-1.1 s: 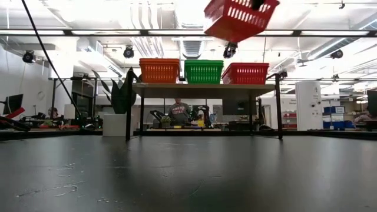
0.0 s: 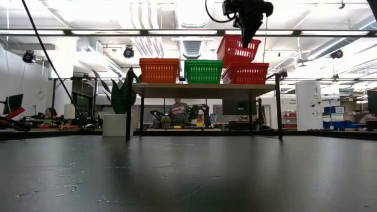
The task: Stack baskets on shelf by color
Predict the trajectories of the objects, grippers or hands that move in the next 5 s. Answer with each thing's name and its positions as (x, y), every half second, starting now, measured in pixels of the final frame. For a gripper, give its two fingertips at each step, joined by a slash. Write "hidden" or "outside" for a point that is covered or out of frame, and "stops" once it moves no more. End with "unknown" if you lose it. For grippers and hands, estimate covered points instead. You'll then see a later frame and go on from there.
red plastic basket: (238, 51) (243, 61) (246, 68) (247, 69) (246, 68) (246, 72) stops
right gripper: (245, 48)/(244, 46) (250, 58)/(250, 56) (255, 63)/(254, 61) (256, 62)/(254, 61) (252, 59)/(251, 58) (246, 49)/(243, 49) (247, 57)/(246, 57) (254, 62)/(253, 62) (254, 62)/(253, 61) (251, 57)/(250, 57) (239, 37)/(237, 35)

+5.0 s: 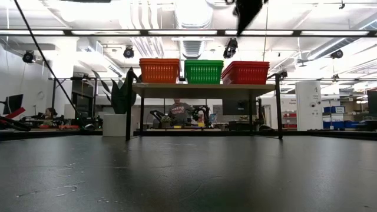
left gripper: outside (84, 1)/(81, 0) (75, 17)/(73, 14) (73, 28)/(71, 25) (72, 37)/(70, 34) (74, 44)/(71, 41) (74, 48)/(72, 45) (74, 51)/(72, 48) stops
right gripper: (239, 37)/(237, 35) outside (226, 35)/(226, 32) (258, 45)/(258, 43) (284, 49)/(284, 47) (303, 13)/(304, 10) (308, 7)/(309, 3) stops

